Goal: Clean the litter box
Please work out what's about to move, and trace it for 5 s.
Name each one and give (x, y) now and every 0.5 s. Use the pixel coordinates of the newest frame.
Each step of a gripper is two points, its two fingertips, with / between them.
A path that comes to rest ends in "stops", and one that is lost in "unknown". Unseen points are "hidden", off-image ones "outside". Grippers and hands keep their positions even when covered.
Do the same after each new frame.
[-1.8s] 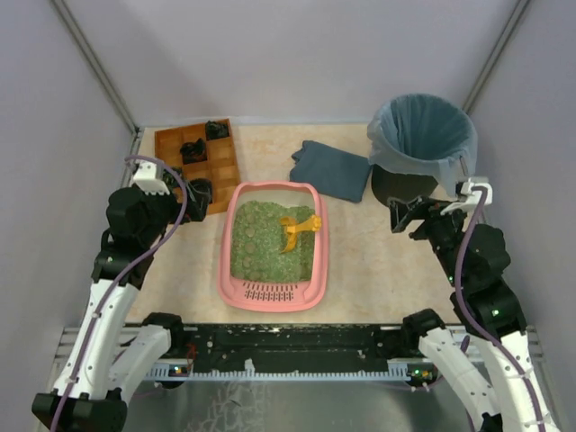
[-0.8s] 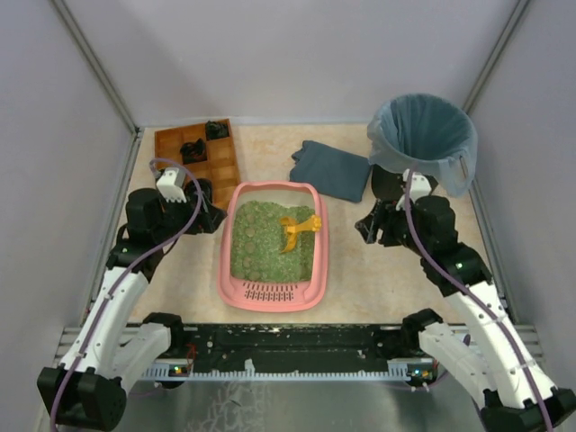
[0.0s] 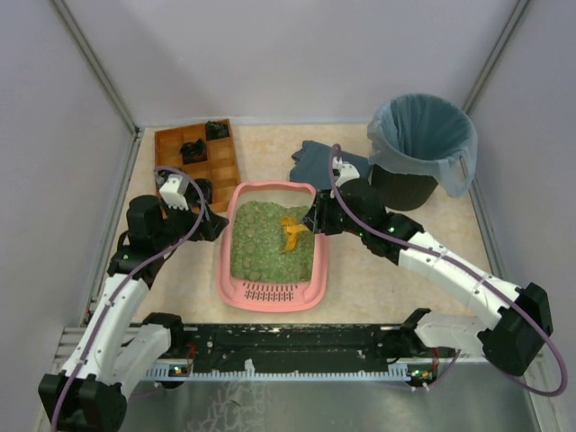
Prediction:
yellow litter scoop: (295, 230) (293, 222) (291, 224) (288, 226) (289, 225) (288, 232) (285, 241) (286, 240) (288, 227) (284, 223) (275, 231)
robot's left gripper: (203, 216)/(227, 220) (213, 199)/(233, 211) (258, 205)/(270, 235) (284, 217)/(288, 236) (287, 222)/(287, 222) (286, 231)/(287, 233) (284, 233)/(285, 236) (283, 232)/(285, 235) (239, 202)/(264, 211) (215, 228)/(236, 228) (227, 240)/(240, 242)
robot's right gripper: (303, 220)/(313, 218) (306, 211)/(310, 210) (308, 208)/(313, 207) (304, 211)/(308, 210) (305, 207)/(309, 206) (297, 211)/(312, 208) (287, 216)/(295, 214) (289, 216)/(293, 216) (295, 207)/(299, 206) (284, 195)/(288, 194) (282, 208)/(286, 208)

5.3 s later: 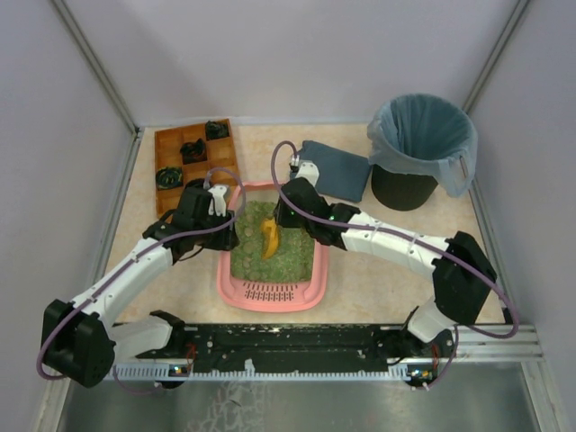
yellow litter scoop: (270, 236) (259, 242) (261, 245) (265, 247) (272, 237) (284, 228) (295, 221) (296, 219) (295, 219) (291, 220) (288, 221)
robot's left gripper: (227, 241)/(239, 242) (228, 241)/(239, 242) (227, 240)/(240, 242) (227, 240)/(242, 243) (226, 236)/(242, 239) (225, 230)/(242, 234) stops
robot's right gripper: (275, 213)/(279, 214) (266, 231)/(269, 231) (270, 240)/(273, 241) (281, 241)/(284, 243) (292, 231)/(294, 233) (309, 228)/(310, 230) (325, 226)/(326, 227) (327, 223)/(327, 225) (324, 224)/(325, 226) (322, 222)/(323, 224) (318, 221)/(319, 223)

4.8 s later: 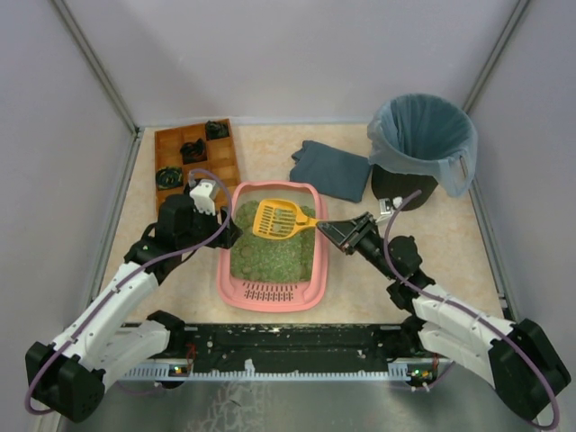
yellow litter scoop: (288, 220) (287, 222) (292, 219) (303, 192) (339, 140) (391, 130) (419, 129) (421, 104) (376, 120) (300, 175) (289, 201)
robot's right gripper: (319, 222)/(320, 223) (318, 223)/(319, 224) (319, 223)/(320, 224) (324, 208)/(326, 208) (378, 137)/(380, 140) (452, 120)/(456, 124) (422, 128)/(427, 128) (435, 118)/(441, 119) (386, 115)/(390, 113) (306, 183)/(310, 181) (290, 216)/(294, 215)

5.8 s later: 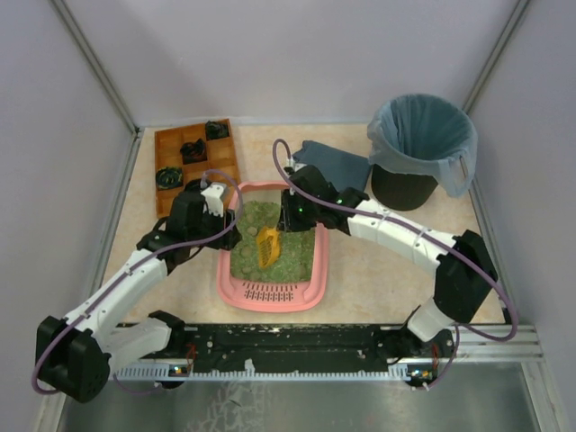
yellow litter scoop: (270, 243) (261, 247) (263, 250) (269, 243) (276, 230) (275, 225) (263, 229) (260, 233) (265, 235) (277, 233) (285, 228)
robot's right gripper: (278, 229)/(282, 228) (270, 238)/(273, 239) (278, 243)/(281, 244) (288, 239)/(291, 240) (300, 224)/(303, 225) (287, 223)/(292, 223) (267, 228)/(270, 228) (274, 235)/(277, 236) (278, 238)/(281, 239) (292, 236)/(295, 237) (315, 232)/(317, 233)

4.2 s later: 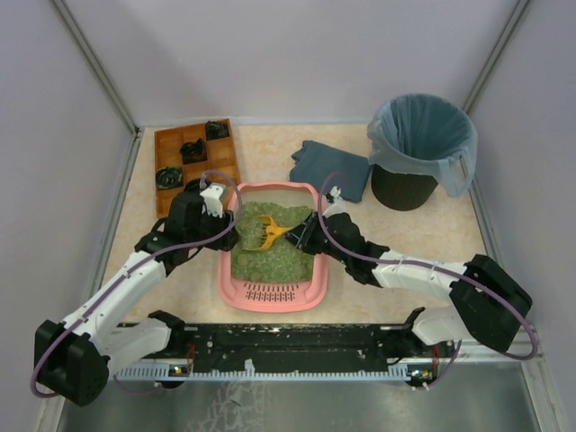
yellow litter scoop: (269, 234) (283, 231) (287, 226) (290, 226) (292, 222) (291, 221) (287, 221) (290, 205) (331, 157) (413, 129) (423, 132)
robot's left gripper: (227, 234)/(240, 237) (225, 232)/(239, 236) (220, 225)/(235, 229) (220, 226)/(235, 229) (219, 225)/(235, 229) (219, 226)/(235, 229) (219, 225)/(235, 228) (219, 225)/(234, 229) (218, 224)/(234, 228) (223, 225)/(238, 229) (224, 225)/(239, 230)
robot's right gripper: (284, 234)/(287, 235) (303, 236)/(305, 237) (314, 234)/(315, 235) (316, 236)/(317, 237) (320, 231)/(320, 233) (319, 230)/(320, 232) (317, 228)/(317, 229) (318, 217)/(319, 218) (347, 173)/(348, 175) (424, 148)/(425, 151) (432, 139)/(436, 141)

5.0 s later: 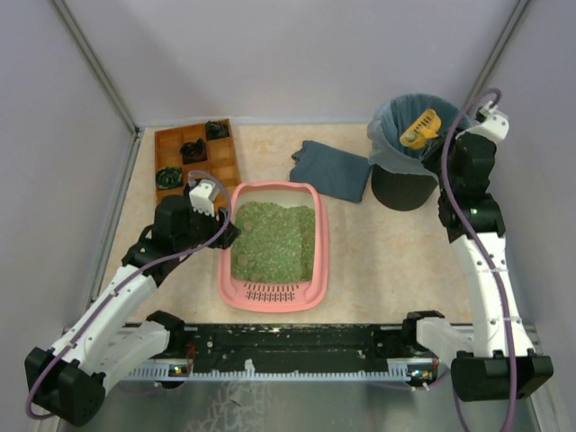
yellow litter scoop: (423, 132) (429, 124) (364, 128) (300, 198) (279, 237) (263, 250) (251, 253) (262, 253) (273, 241) (279, 231) (282, 226)
robot's left gripper: (224, 225)/(239, 230) (225, 226)/(239, 230) (225, 226)/(239, 230) (224, 226)/(237, 230) (223, 226)/(237, 230) (223, 226)/(237, 230) (219, 224)/(233, 228) (219, 224)/(233, 228) (215, 220)/(232, 224) (211, 218)/(230, 222) (210, 219)/(230, 223)
robot's right gripper: (431, 140)/(435, 143) (435, 134)/(440, 135) (379, 144)/(383, 143) (312, 202)/(316, 201) (288, 232)/(292, 232) (269, 247)/(272, 247) (261, 253)/(264, 253) (277, 252)/(280, 253) (293, 243)/(295, 244) (311, 232)/(312, 233) (313, 232)/(313, 233)

